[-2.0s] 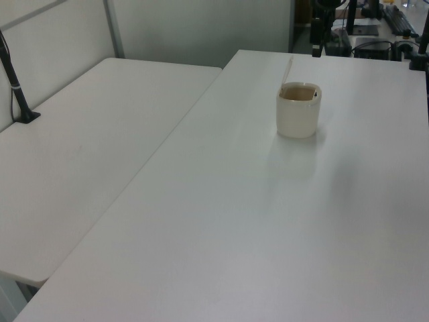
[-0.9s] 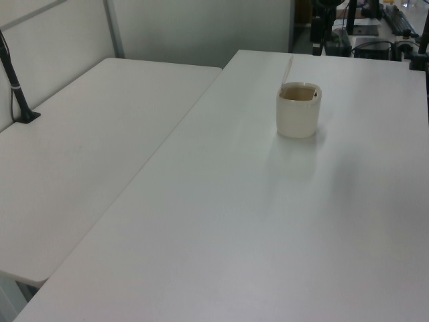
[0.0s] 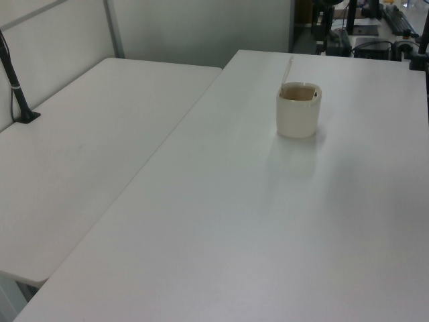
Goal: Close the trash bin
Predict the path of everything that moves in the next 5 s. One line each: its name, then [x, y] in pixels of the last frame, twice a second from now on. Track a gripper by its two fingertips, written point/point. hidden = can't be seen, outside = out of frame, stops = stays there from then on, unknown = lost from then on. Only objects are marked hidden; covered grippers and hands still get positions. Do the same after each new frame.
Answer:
white trash bin lid: [287, 74] [287, 74] [287, 74] [287, 74] [287, 74] [287, 74] [294, 80] [298, 88] [299, 91] stops
gripper: [322, 49]/[320, 52] [321, 50]/[321, 51] [316, 46]/[316, 46] [291, 43]/[290, 43] [278, 49]/[278, 50] [281, 62]/[281, 62] [298, 72]/[298, 72] [300, 84]/[300, 84] [300, 88]/[300, 88] stops

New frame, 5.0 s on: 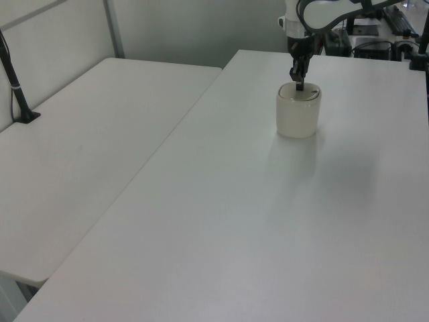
gripper: [300, 89]/[300, 90] [300, 89]/[300, 90] [300, 89]/[300, 90] [300, 89]/[300, 90] [300, 89]/[300, 90] [300, 88]/[299, 89] [308, 86]/[308, 87] [311, 92]/[310, 93] [310, 92]/[310, 92] [302, 78]/[302, 79] [307, 60]/[307, 60]

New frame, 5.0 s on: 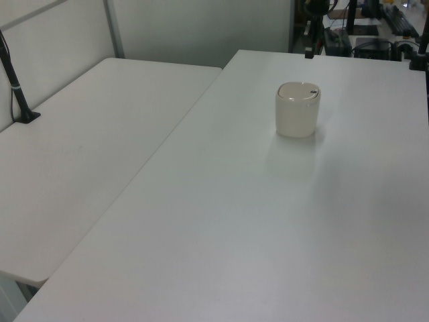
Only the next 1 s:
gripper: [309, 58]/[308, 59] [316, 50]/[311, 58] [320, 40]/[311, 54]

